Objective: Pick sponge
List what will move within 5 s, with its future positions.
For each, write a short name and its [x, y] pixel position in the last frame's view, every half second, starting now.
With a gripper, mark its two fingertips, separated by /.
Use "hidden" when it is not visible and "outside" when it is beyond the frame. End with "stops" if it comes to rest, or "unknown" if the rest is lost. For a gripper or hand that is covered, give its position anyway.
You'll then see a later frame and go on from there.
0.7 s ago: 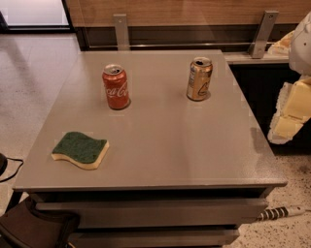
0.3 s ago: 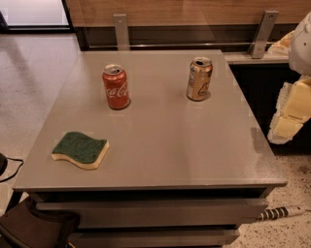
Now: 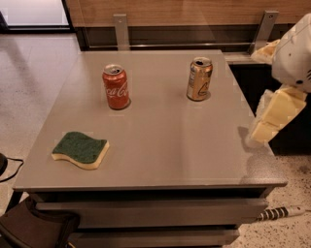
robot gripper: [252, 56]/[249, 144] [222, 75]/[214, 155] [199, 83]/[187, 159] [181, 85]/[165, 160] [162, 88]/[142, 161] [141, 97]/[118, 171] [120, 106]/[95, 180] [106, 121]/[83, 183] [94, 134]/[77, 176] [89, 140]/[77, 171] [89, 140]/[78, 170]

